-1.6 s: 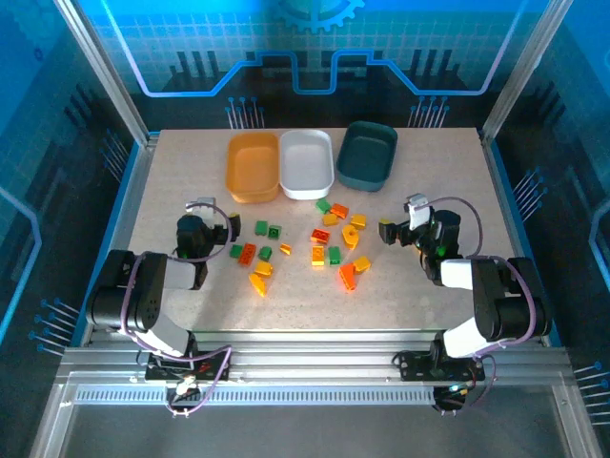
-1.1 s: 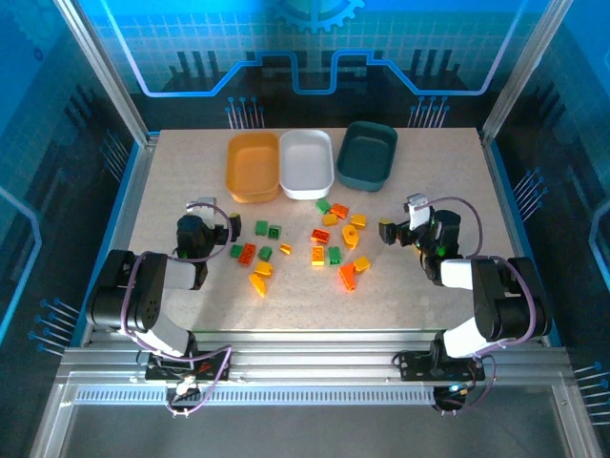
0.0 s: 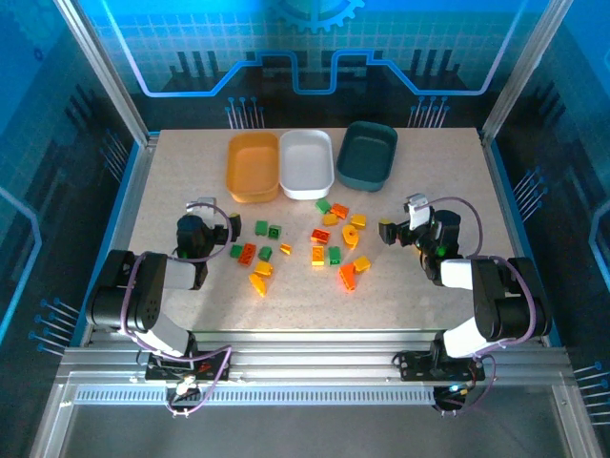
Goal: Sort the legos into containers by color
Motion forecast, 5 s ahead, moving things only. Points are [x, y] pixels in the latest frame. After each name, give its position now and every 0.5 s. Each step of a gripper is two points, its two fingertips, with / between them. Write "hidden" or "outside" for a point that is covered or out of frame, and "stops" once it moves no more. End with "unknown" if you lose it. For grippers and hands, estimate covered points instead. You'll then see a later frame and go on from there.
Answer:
robot's left gripper: [202, 214]/[233, 215] [199, 205]/[231, 206] [175, 191]/[202, 177] [209, 263]/[232, 241] [223, 268]/[241, 243] [225, 269]/[242, 244] [227, 270]/[245, 245] [262, 281]/[285, 263] [263, 277]/[286, 260] stops
robot's right gripper: [382, 220]/[410, 209] [381, 203]/[412, 194] [424, 165]/[448, 178] [401, 230]/[425, 239] [395, 233]/[414, 239] [394, 232]/[406, 235] [385, 218]/[394, 219] [368, 160]/[378, 161] [354, 162]/[374, 165] [345, 177]/[363, 177] [350, 178]/[370, 176]

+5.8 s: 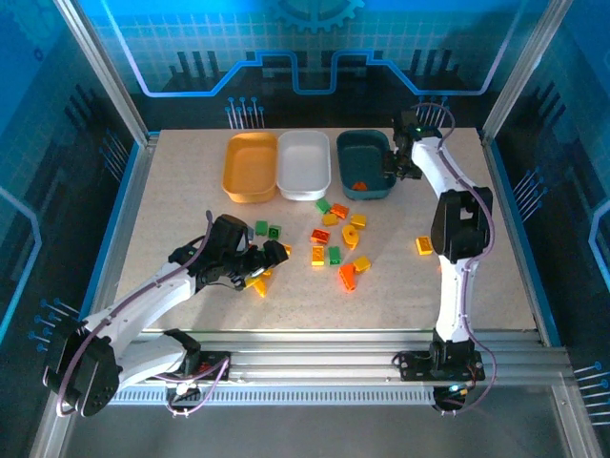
yellow rectangular lego brick: [423, 245] [423, 245] [423, 245] [419, 244] [397, 238] [374, 229] [348, 210] [322, 192] [307, 180] stops
robot's left gripper: [260, 276]/[285, 259] [258, 277]/[284, 260] [256, 276]/[281, 259] [256, 280]/[281, 263] [254, 283]/[278, 266] [240, 278]/[265, 260] [231, 286]/[255, 265] [230, 284]/[251, 268] [242, 223]/[261, 216] [246, 227]/[265, 224] [254, 230]/[268, 228]
robot's right gripper: [386, 174]/[407, 176] [365, 176]/[383, 176] [397, 192]/[423, 198] [414, 234]/[439, 243] [393, 240]/[409, 243] [357, 216]/[367, 216] [308, 173]/[321, 174] [316, 177]/[338, 176] [339, 231]/[358, 231] [341, 227]/[360, 227] [340, 225]/[360, 226]

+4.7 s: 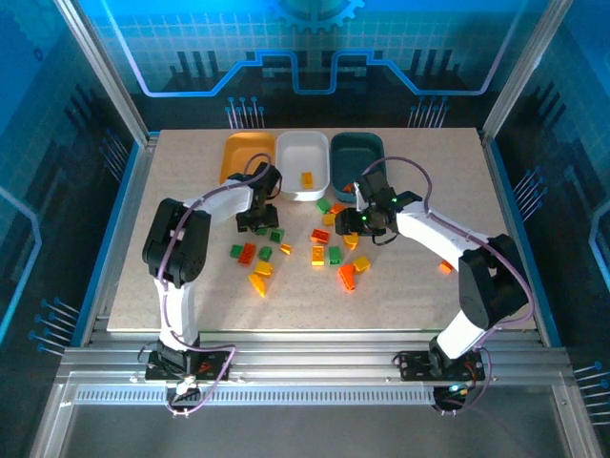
green lego brick: [261, 228] [261, 228] hidden hidden [254, 179] hidden hidden [254, 179] stops
green lego brick: [276, 235] [278, 237] [278, 237] [278, 237] [278, 237] hidden hidden hidden [256, 188] stops
robot's left gripper: [248, 228]/[269, 226] [257, 229]/[266, 228] [248, 165]/[257, 163] [237, 170]/[262, 164] [264, 229]/[286, 228] [270, 237]/[285, 237] [274, 226]/[282, 226] [242, 159]/[250, 155] [235, 179]/[261, 167] [225, 192]/[254, 176] [232, 198]/[259, 179]
robot's right gripper: [340, 227]/[360, 228] [341, 224]/[360, 224] [347, 232]/[367, 232] [373, 245]/[397, 246] [387, 255]/[413, 256] [389, 254]/[415, 256] [391, 258]/[416, 261] [389, 265]/[414, 269] [387, 262]/[414, 263] [356, 242]/[379, 242] [343, 236]/[359, 234]

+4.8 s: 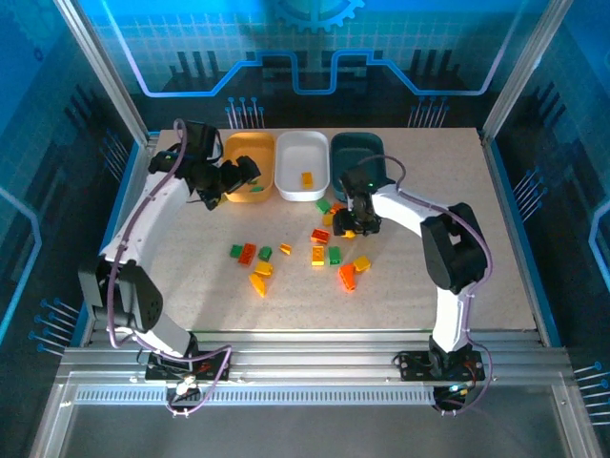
yellow nine-shaped lego piece: [349, 229] hidden hidden hidden hidden [315, 174] stops
long orange lego piece: [347, 277] [347, 277] [347, 277] [347, 277] [347, 277] [347, 277] [347, 277] hidden [349, 161] [350, 156] [350, 155]
robot's left gripper: [227, 197]/[255, 178] [237, 201]/[262, 182] [234, 198]/[259, 179] [241, 203]/[268, 187] [246, 205]/[273, 189] [267, 214]/[295, 203] [269, 217]/[297, 205] [267, 216]/[296, 205] [265, 224]/[295, 214] [264, 224]/[289, 216] [247, 236]/[268, 231]
robot's right gripper: [341, 232]/[362, 231] [343, 238]/[354, 235] [336, 225]/[347, 222] [302, 175]/[322, 171] [334, 207]/[353, 204] [347, 290]/[368, 286] [343, 280]/[352, 278] [336, 244]/[346, 241] [343, 158]/[357, 157] [358, 189]/[379, 190] [358, 232]/[378, 232]

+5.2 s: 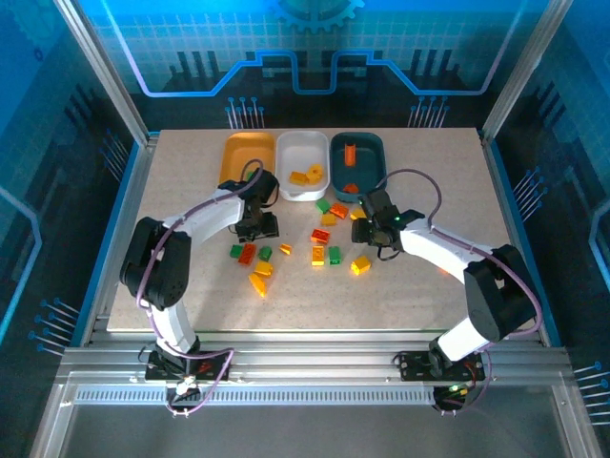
green lego brick: [265, 253] [265, 253] [265, 253] hidden hidden [250, 188] hidden hidden hidden hidden hidden
yellow lego brick: [360, 265] [360, 265] [360, 265] [360, 265] [360, 265] [360, 265] [358, 268] [355, 272] [357, 275] [363, 280] [343, 244]
robot's left gripper: [253, 238]/[271, 236] [260, 249]/[276, 250] [260, 257]/[271, 258] [268, 230]/[276, 230] [238, 167]/[246, 165] [239, 172]/[264, 162] [246, 204]/[267, 180] [251, 202]/[270, 178] [251, 204]/[270, 180] [251, 204]/[270, 181] [243, 203]/[261, 179]
robot's right gripper: [360, 232]/[379, 234] [360, 231]/[379, 234] [360, 232]/[379, 235] [359, 233]/[378, 235] [359, 233]/[379, 235] [364, 230]/[386, 233] [367, 251]/[389, 262] [359, 258]/[380, 269] [351, 266]/[372, 277] [361, 272]/[371, 277] [331, 215]/[341, 218]

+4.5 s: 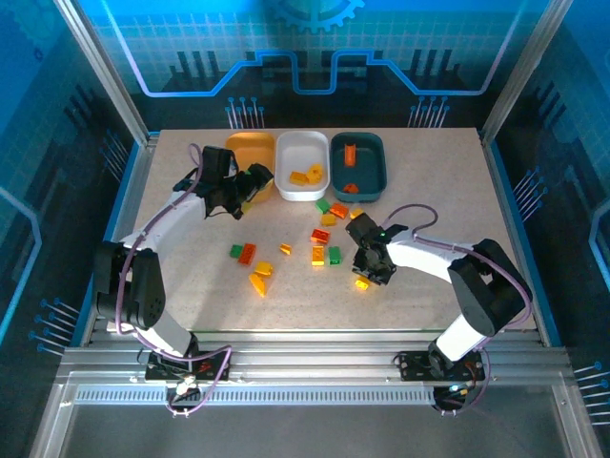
yellow lego brick: [363, 281] [342, 241] [321, 202] [308, 179] stops
small orange lego brick: hidden hidden hidden [447, 265] [447, 265] [441, 263] [432, 257] [423, 249] [411, 239] [390, 216] [369, 193]
robot's left gripper: [251, 204]/[270, 181] [243, 204]/[260, 179] [242, 206]/[259, 181] [247, 206]/[262, 181] [294, 220]/[311, 197] [294, 220]/[311, 196] [293, 219]/[311, 196] [293, 219]/[310, 196] [288, 218]/[305, 194] [279, 218]/[296, 193] [274, 217]/[290, 193]
robot's right gripper: [361, 271]/[370, 276] [328, 210]/[338, 213] [305, 167]/[316, 169] [320, 180]/[340, 182] [435, 232]/[458, 249] [425, 253]/[445, 270] [406, 227]/[427, 243] [418, 244]/[432, 253] [398, 230]/[406, 234] [353, 168]/[369, 171] [344, 187]/[365, 190]

